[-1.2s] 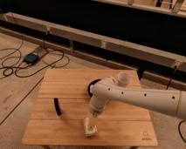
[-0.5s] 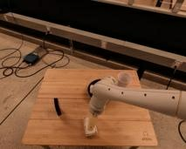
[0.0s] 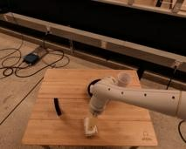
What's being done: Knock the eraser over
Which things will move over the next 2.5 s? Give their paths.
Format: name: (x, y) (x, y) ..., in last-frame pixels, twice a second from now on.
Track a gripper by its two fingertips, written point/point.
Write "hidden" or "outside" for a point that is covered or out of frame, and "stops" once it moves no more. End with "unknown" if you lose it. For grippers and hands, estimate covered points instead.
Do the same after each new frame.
black eraser: (58, 107) (58, 107) (58, 107) (58, 107) (58, 107) (51, 108)
robot's right gripper: (91, 111)/(91, 131) (91, 111)/(91, 131) (91, 111)/(91, 131) (86, 112)/(87, 133) (72, 110)/(75, 130) (59, 109)/(64, 129)

